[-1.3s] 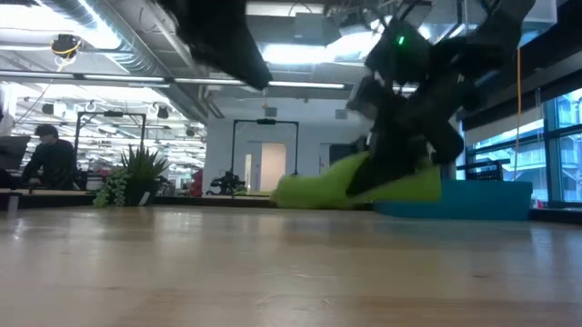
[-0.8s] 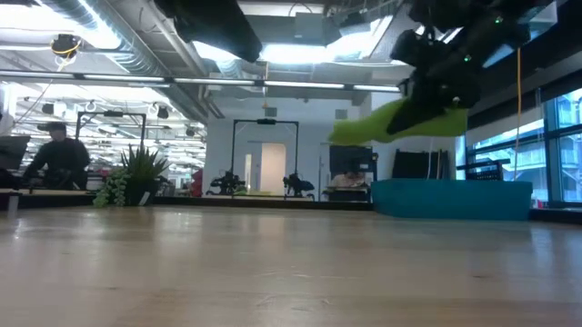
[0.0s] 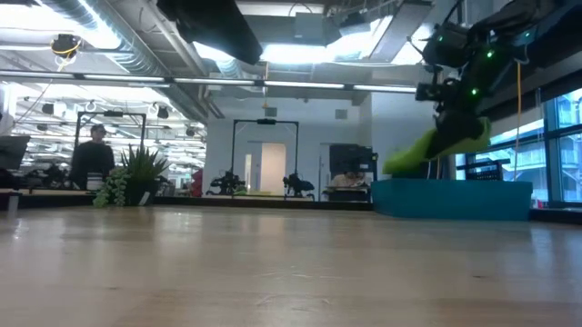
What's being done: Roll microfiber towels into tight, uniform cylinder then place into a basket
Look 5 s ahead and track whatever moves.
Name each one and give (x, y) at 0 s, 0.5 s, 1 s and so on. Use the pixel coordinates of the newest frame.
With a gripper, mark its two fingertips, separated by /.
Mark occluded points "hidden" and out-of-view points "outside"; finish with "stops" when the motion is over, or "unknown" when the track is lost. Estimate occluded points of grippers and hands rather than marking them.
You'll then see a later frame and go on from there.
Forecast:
rolled green microfiber towel: (438, 148) (442, 173) hidden hidden hidden hidden hidden hidden hidden hidden hidden
teal basket: (452, 199) (452, 199) (449, 199) (441, 199) (430, 198) stops
robot's left gripper: (257, 61)/(260, 55) (258, 61)/(260, 56) (259, 61)/(261, 56) (260, 61)/(263, 56) (262, 65)/(265, 60) (262, 65)/(265, 60) (262, 65)/(265, 60) (262, 65)/(265, 60) (263, 64)/(266, 61) (243, 31)/(243, 31) outside
robot's right gripper: (427, 155)/(427, 154) (435, 187)/(434, 186) (423, 202)/(422, 201) (421, 212)/(417, 209) (420, 212)/(412, 206) (415, 207)/(409, 199) (417, 201)/(410, 197) (421, 191)/(414, 189) (390, 174)/(387, 177) (387, 85)/(387, 85) (422, 37)/(422, 37)

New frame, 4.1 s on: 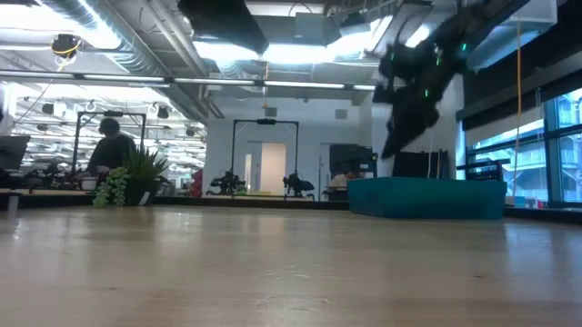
robot's left gripper: (264, 54)/(266, 51) (239, 29)/(239, 29) (231, 1)/(231, 1) (201, 60)/(201, 60) (165, 75)/(165, 75) (163, 82)/(162, 82) (162, 80)/(162, 80) (154, 41)/(152, 40) stops
robot's right gripper: (386, 163)/(383, 164) (391, 66)/(391, 66) (425, 38)/(425, 38) (443, 69)/(443, 69) (450, 94)/(450, 94) (451, 108)/(449, 109) (453, 106)/(450, 106) (463, 65)/(460, 65) (473, 41)/(471, 42) stops

